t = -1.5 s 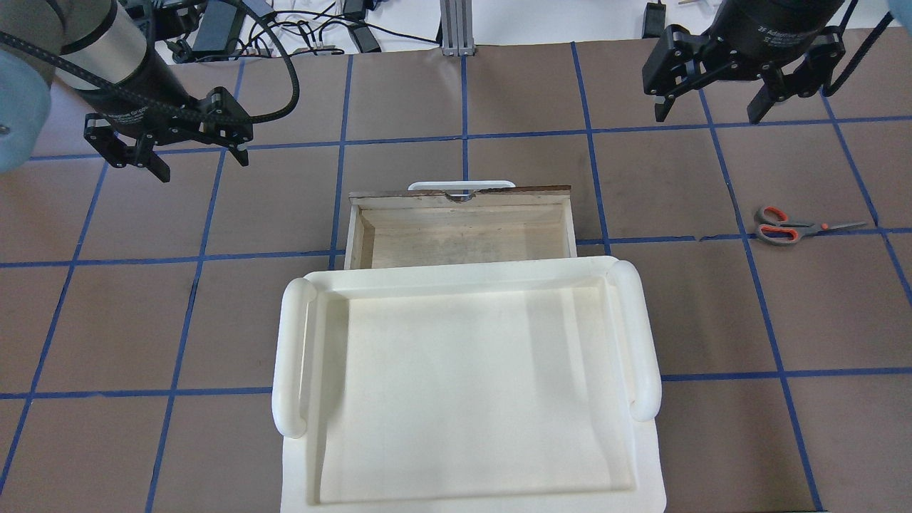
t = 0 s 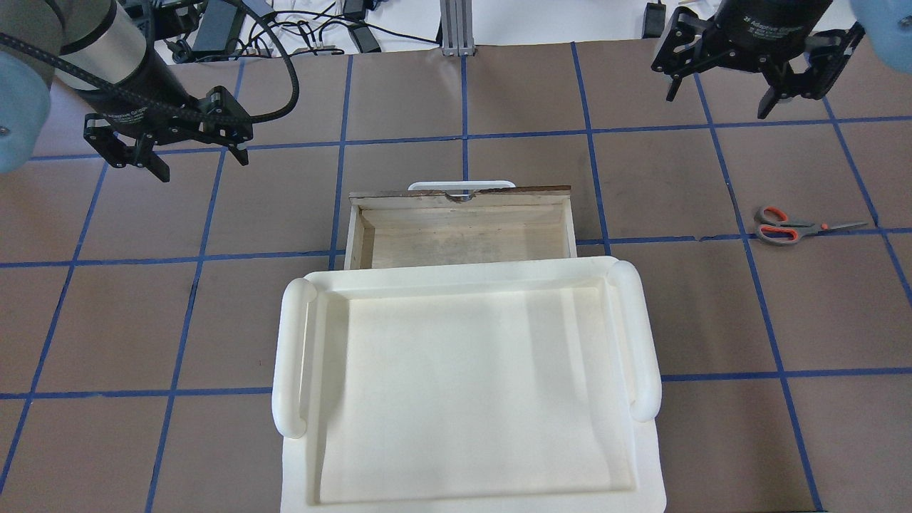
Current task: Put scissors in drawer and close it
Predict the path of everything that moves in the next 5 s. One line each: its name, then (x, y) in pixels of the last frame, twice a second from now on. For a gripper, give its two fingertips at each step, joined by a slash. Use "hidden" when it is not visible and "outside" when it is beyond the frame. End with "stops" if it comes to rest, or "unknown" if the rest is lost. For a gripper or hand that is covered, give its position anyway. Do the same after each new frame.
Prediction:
robot's right gripper: (674, 95)/(757, 111) (706, 101)/(775, 133) (771, 113)/(813, 161) (811, 145)/(836, 193) (816, 168)/(836, 211) (813, 197)/(832, 239) (809, 205)/(833, 246) (803, 201)/(828, 241) (801, 201)/(821, 240) (796, 202)/(812, 237) (793, 210)/(802, 228)

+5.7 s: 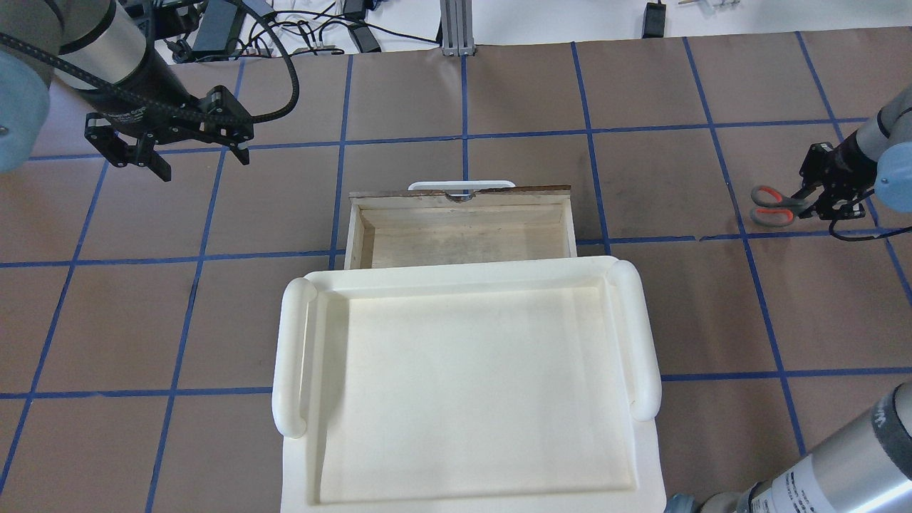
orange and grey scissors: (802, 205) (736, 189) (669, 173) (602, 160) (535, 180) (470, 200) (465, 216) (460, 231) (459, 245) (458, 253) (454, 258)
robot's left gripper: (170, 175)/(242, 159) (171, 175)/(243, 159) (171, 175)/(243, 160) (185, 176)/(257, 161) (191, 177)/(261, 163) stops
robot's right gripper: (797, 199)/(804, 214) (787, 172)/(794, 188) (725, 149)/(735, 166) (605, 149)/(614, 168) (533, 169)/(541, 188) (471, 188)/(478, 207) (469, 207)/(474, 227) (463, 228)/(466, 247) (464, 237)/(467, 256) (462, 248)/(465, 266) (456, 256)/(459, 274)

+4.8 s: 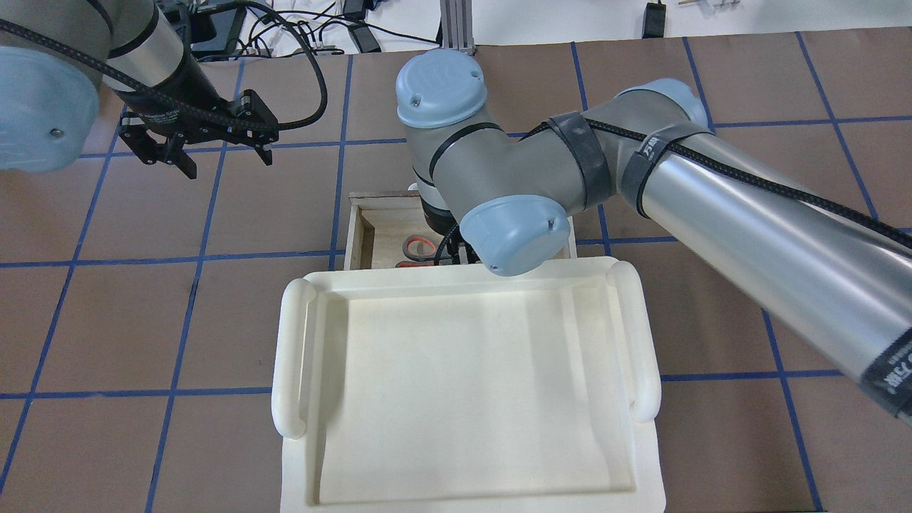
robot's left gripper: (195, 172)/(265, 159) (196, 172)/(266, 159) (196, 172)/(266, 159) (196, 172)/(266, 159) (195, 170)/(265, 157) (189, 166)/(260, 153) (182, 158)/(254, 145) (191, 154)/(260, 141) (227, 152)/(293, 144) (304, 120)/(366, 116) (381, 136)/(437, 132)
robot's right gripper: (459, 253)/(463, 271) (453, 262)/(456, 280) (454, 263)/(459, 294) (441, 225)/(454, 277) (446, 170)/(464, 224) (538, 114)/(574, 165) (637, 86)/(704, 122) (643, 114)/(723, 130) (634, 122)/(715, 126) (637, 126)/(718, 128) (634, 131)/(714, 133)

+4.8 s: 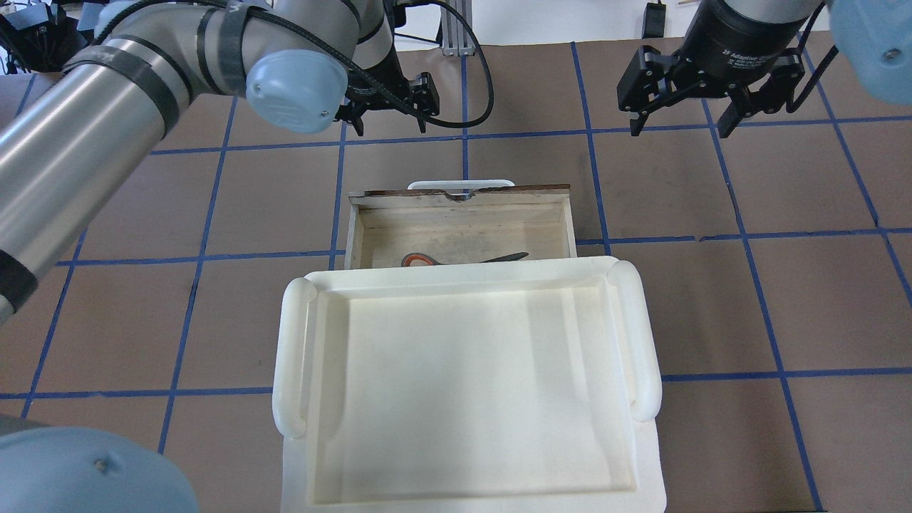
wooden drawer with white handle: (460, 239) (460, 239) (460, 239) (460, 240) (460, 248) (460, 258) (459, 272) (458, 290) (457, 304) (457, 314) (457, 321)
robot's left gripper: (358, 128)/(416, 125) (402, 153)/(455, 149) (411, 173)/(463, 167) (407, 186)/(460, 180) (404, 193)/(458, 188) (402, 205)/(457, 199) (401, 221)/(457, 215) (398, 240)/(455, 234) (394, 260)/(452, 254) (390, 270)/(449, 265) (392, 279)/(450, 272)

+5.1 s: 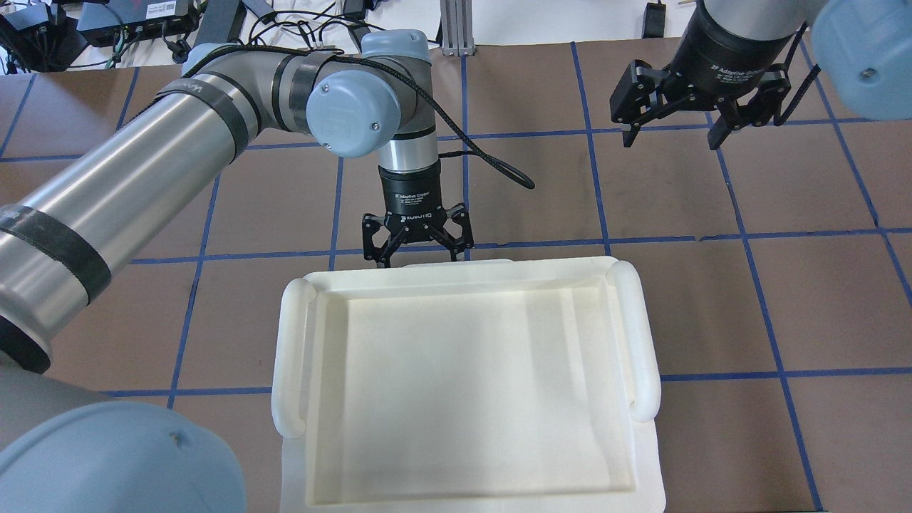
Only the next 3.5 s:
robot's left gripper: (392, 281)/(450, 274) (389, 290)/(448, 283) (385, 285)/(444, 278) (366, 221)/(424, 210) (304, 138)/(364, 124) (235, 97)/(302, 87) (174, 92)/(248, 89) (165, 107)/(241, 105)

